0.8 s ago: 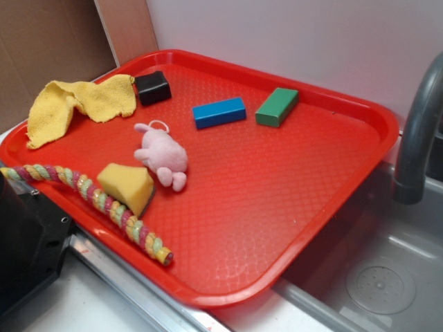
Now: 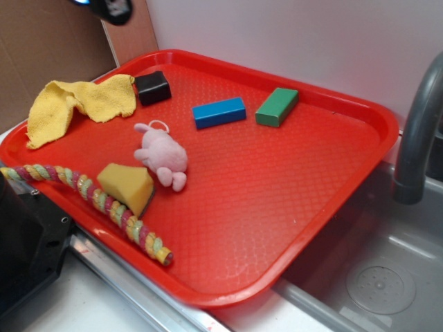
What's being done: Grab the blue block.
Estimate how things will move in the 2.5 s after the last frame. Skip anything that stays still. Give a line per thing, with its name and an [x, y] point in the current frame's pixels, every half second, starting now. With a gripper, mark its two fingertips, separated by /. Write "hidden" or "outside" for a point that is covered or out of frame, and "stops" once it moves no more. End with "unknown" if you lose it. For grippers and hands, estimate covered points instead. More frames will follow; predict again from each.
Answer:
blue block: [219, 113] [219, 113] [219, 113] [220, 113] [198, 83] hidden
robot's right gripper: [90, 11]/[120, 25] [173, 63]/[194, 83] [186, 103]/[204, 125] [201, 120]/[213, 141] [184, 109]/[197, 126] [116, 28]/[143, 38]

